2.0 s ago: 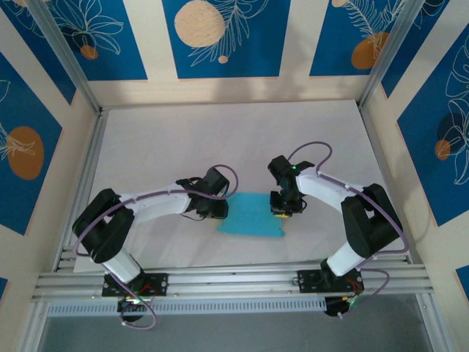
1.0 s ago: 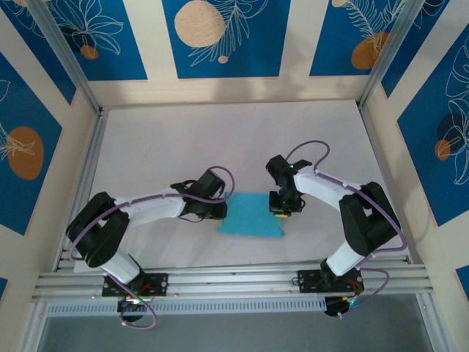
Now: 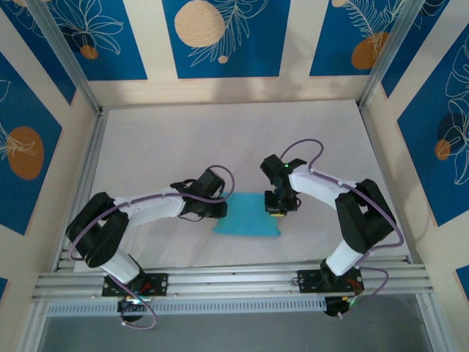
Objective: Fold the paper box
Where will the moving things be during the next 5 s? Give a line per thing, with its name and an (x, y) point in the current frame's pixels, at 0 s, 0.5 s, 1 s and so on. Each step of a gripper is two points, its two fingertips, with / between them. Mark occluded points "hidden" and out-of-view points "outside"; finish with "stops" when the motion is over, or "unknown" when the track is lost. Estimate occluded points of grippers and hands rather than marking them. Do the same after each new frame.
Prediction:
light blue paper box: (247, 215) (245, 213) (245, 212) (244, 210) (242, 210) (242, 210) (243, 209) (242, 206) (241, 201) (240, 197) (240, 196)
robot's left gripper: (220, 212)/(224, 212) (217, 210)/(221, 210) (216, 210)/(220, 210) (217, 209)/(221, 210) (213, 203)/(222, 204) (206, 208)/(215, 207) (213, 205)/(217, 204) (211, 202)/(214, 202) (212, 198)/(213, 198) stops
robot's right gripper: (274, 214)/(275, 214) (268, 211)/(276, 212) (272, 224)/(279, 226) (271, 226)/(276, 228) (274, 211)/(286, 215) (265, 198)/(276, 203) (262, 194)/(275, 200) (264, 197)/(276, 205) (257, 199)/(265, 208) (262, 197)/(271, 205) (257, 190)/(266, 197)

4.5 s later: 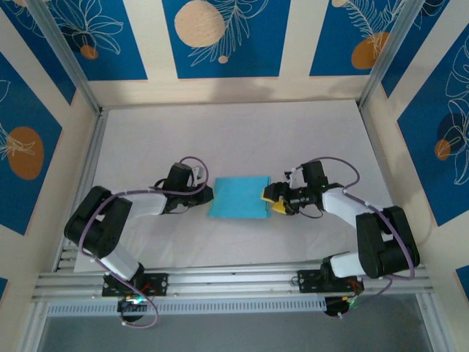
light blue paper box: (240, 197) (240, 196) (241, 195) (240, 195) (240, 197) (238, 194) (236, 197) (234, 207) (234, 220) stops
robot's left gripper: (213, 196)/(214, 196) (215, 196)/(215, 196) (201, 202)/(208, 200) (218, 188)/(229, 202) (238, 195)/(240, 214) (242, 196)/(243, 202) (241, 193)/(241, 199) (238, 200)/(238, 207) (238, 217)/(238, 227) stops
robot's right gripper: (262, 197)/(272, 205) (257, 190)/(265, 197) (257, 190)/(259, 194) (257, 190)/(260, 196) (257, 192)/(259, 198) (257, 191)/(259, 197) (258, 186)/(262, 202) (278, 191)/(285, 198) (274, 207)/(278, 208) (269, 212)/(274, 213) (264, 212)/(273, 212)

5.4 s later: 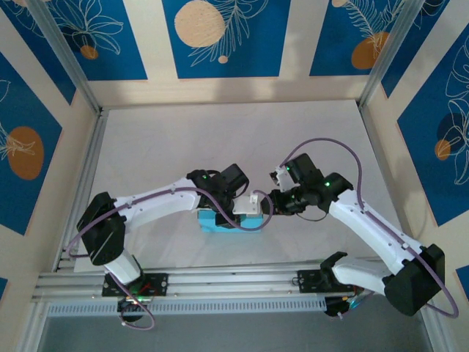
robot's right gripper: (262, 210)/(269, 210) (261, 199)/(268, 204) (259, 206)/(266, 212) (257, 206)/(263, 212) (254, 204)/(260, 210) (250, 203)/(255, 210) (254, 201)/(259, 207) (253, 202)/(259, 208) (252, 200)/(258, 208) (253, 203)/(258, 208) (256, 206)/(260, 209)

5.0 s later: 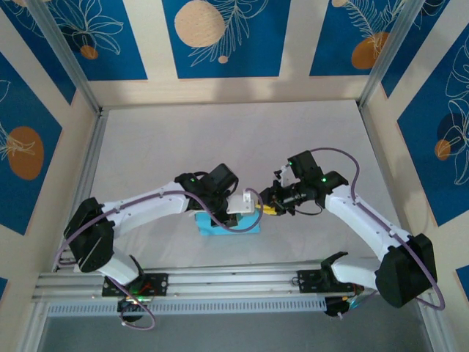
robot's left gripper: (237, 216)/(237, 222) (238, 215)/(238, 223) (237, 213)/(238, 222) (231, 192)/(236, 203) (179, 185)/(193, 187) (187, 205)/(202, 200) (194, 208)/(205, 203) (181, 207)/(196, 202) (174, 224)/(190, 210) (181, 226)/(192, 204) (187, 226)/(196, 206)

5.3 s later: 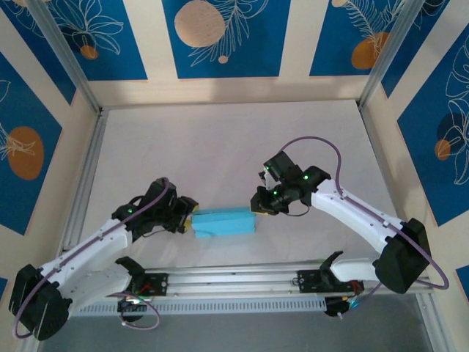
robot's left gripper: (192, 221)/(197, 208) (183, 222)/(194, 203) (189, 187)/(207, 197) (205, 212)/(208, 237) (206, 215)/(207, 227) (209, 203)/(210, 227) (213, 205)/(212, 226) (214, 212)/(214, 224) (217, 213)/(217, 224) stops
robot's right gripper: (253, 210)/(257, 211) (253, 209)/(257, 210) (252, 208)/(256, 209) (253, 207)/(257, 208) (255, 209)/(259, 209) (256, 210)/(260, 210) (256, 210)/(260, 210) (255, 205)/(266, 206) (248, 221)/(255, 206) (246, 227)/(246, 209) (243, 223)/(243, 211)

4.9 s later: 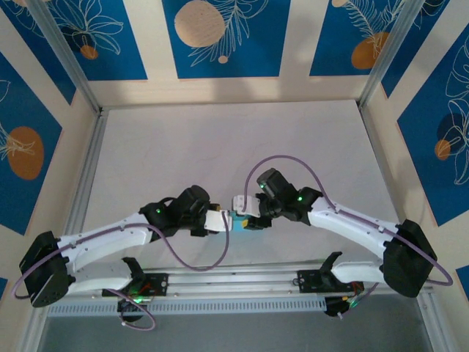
light blue paper box: (232, 220) (231, 216) (234, 209) (242, 206) (243, 209) stops
robot's left gripper: (220, 213)/(220, 224) (218, 213)/(217, 226) (215, 199)/(218, 223) (191, 169)/(207, 176) (195, 197)/(208, 190) (204, 200)/(214, 191) (211, 204)/(220, 195) (203, 200)/(214, 192) (211, 202)/(222, 194) (214, 204)/(224, 197) (214, 206)/(222, 201)
robot's right gripper: (243, 223)/(243, 210) (241, 217)/(241, 209) (244, 211)/(244, 204) (254, 208)/(254, 201) (255, 211)/(255, 205) (255, 212)/(255, 206) (255, 210)/(255, 205) stops

